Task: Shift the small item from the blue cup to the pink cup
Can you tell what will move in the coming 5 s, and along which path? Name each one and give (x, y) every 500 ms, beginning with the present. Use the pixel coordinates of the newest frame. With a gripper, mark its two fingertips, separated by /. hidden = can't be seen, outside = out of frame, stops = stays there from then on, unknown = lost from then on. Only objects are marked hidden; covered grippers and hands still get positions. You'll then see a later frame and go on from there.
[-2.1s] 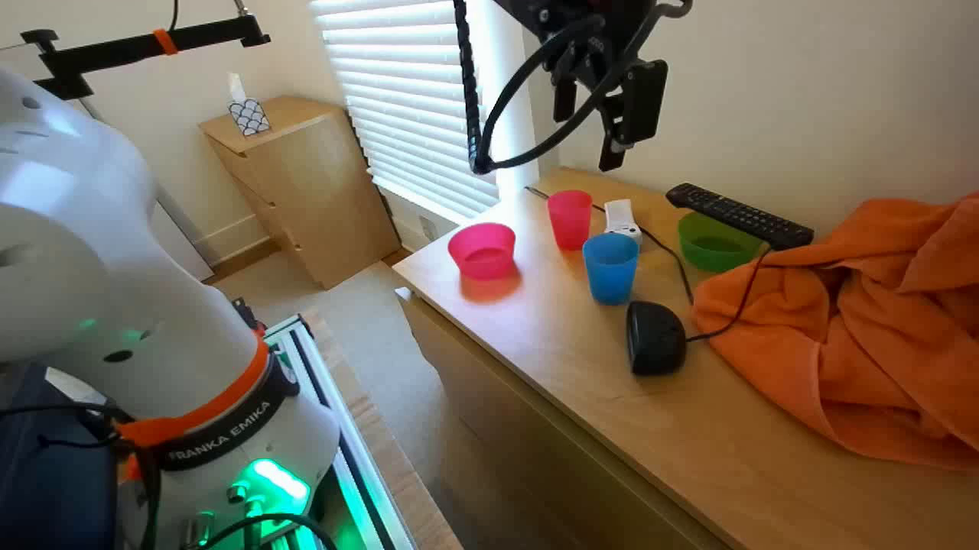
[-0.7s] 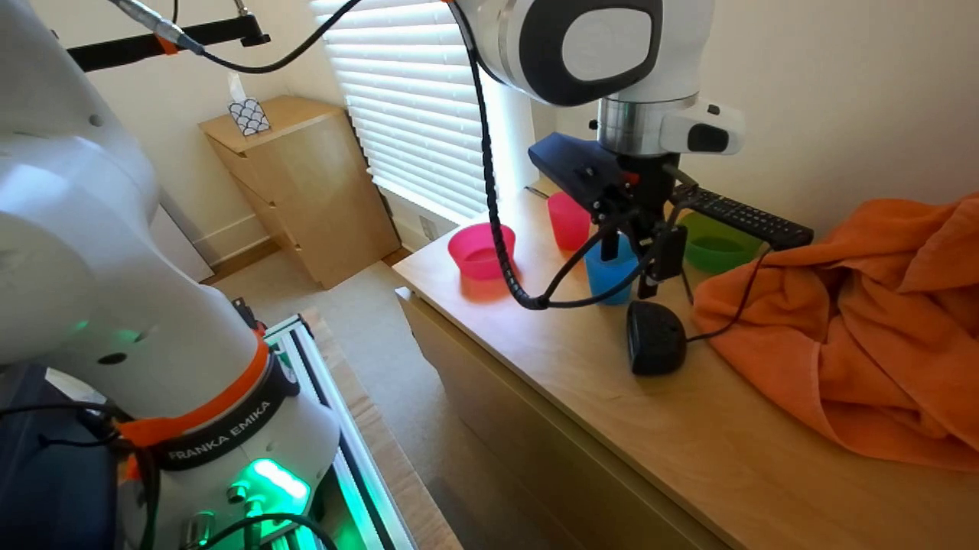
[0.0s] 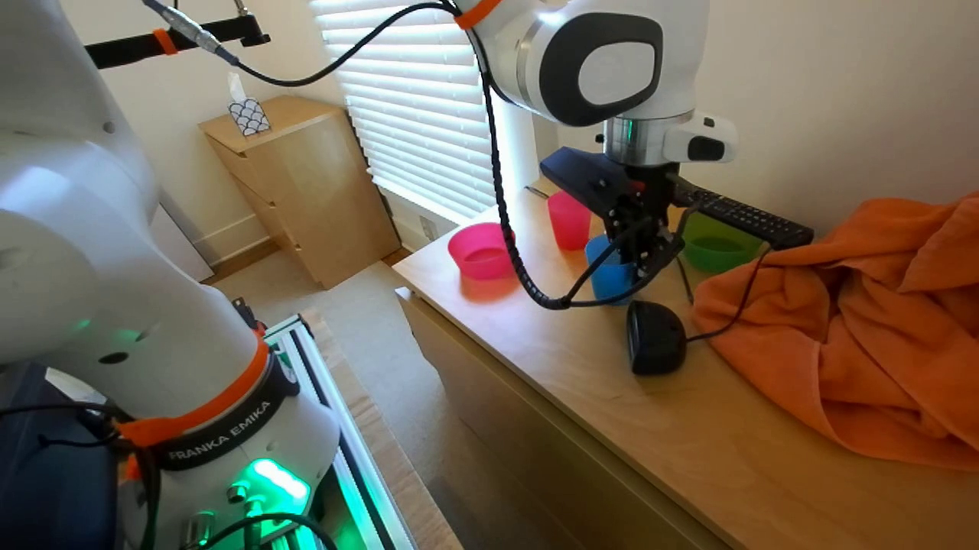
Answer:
blue plastic cup: (610, 267) (625, 242) (572, 177) (572, 193) (589, 174) (591, 162) (592, 148) (589, 142) (587, 134) (593, 124) (598, 111)
gripper: (639, 288)/(626, 277) (642, 246)/(640, 245) (592, 158)/(590, 158) (591, 173)/(589, 174) (605, 147)/(603, 148) (605, 130)/(603, 132) (602, 118)/(600, 120) (600, 118)/(598, 120) (595, 112)/(593, 114) (602, 105)/(600, 106) (607, 96)/(606, 97)

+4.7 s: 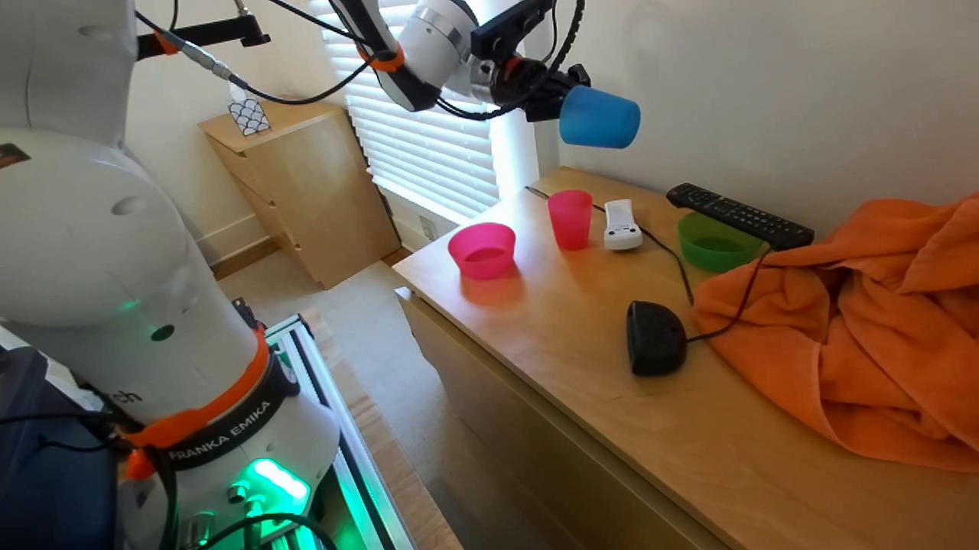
blue plastic cup: (598, 118) (597, 105) (597, 95) (600, 94) (608, 87) (606, 78) (598, 66) (589, 48) (548, 52) (485, 91) (483, 127)
gripper: (605, 101)/(604, 103) (607, 91)/(606, 93) (603, 82)/(602, 83) (607, 83)/(606, 84) (611, 77)/(610, 78) (611, 71)/(609, 71) (603, 61)/(601, 62) (626, 37)/(624, 38) (569, 20)/(566, 21) (507, 80)/(504, 82) (509, 84)/(506, 85)

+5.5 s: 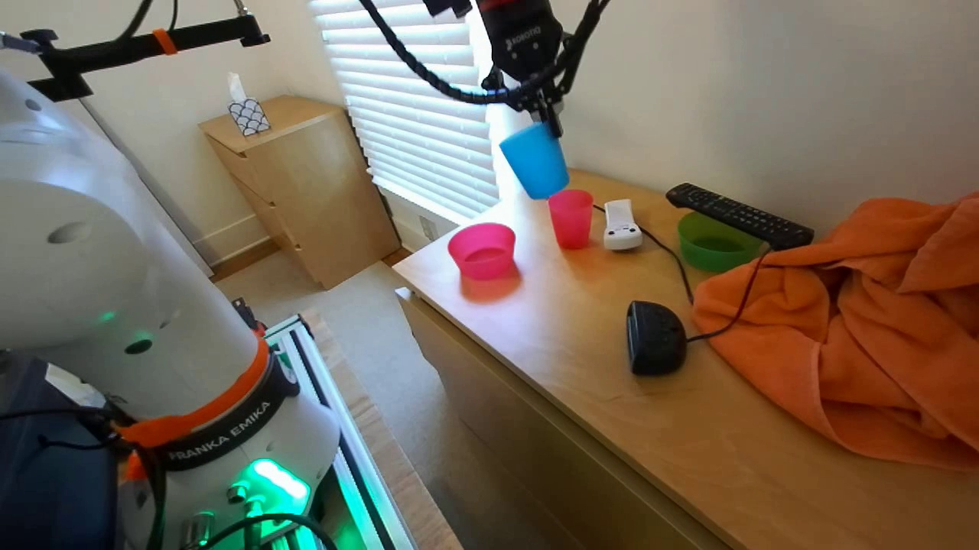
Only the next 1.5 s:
blue plastic cup: (535, 159) (558, 196) (569, 219) (589, 240)
gripper: (560, 136)/(557, 137) (600, 188)/(597, 189) (587, 213)/(584, 213) (619, 238)/(617, 237)

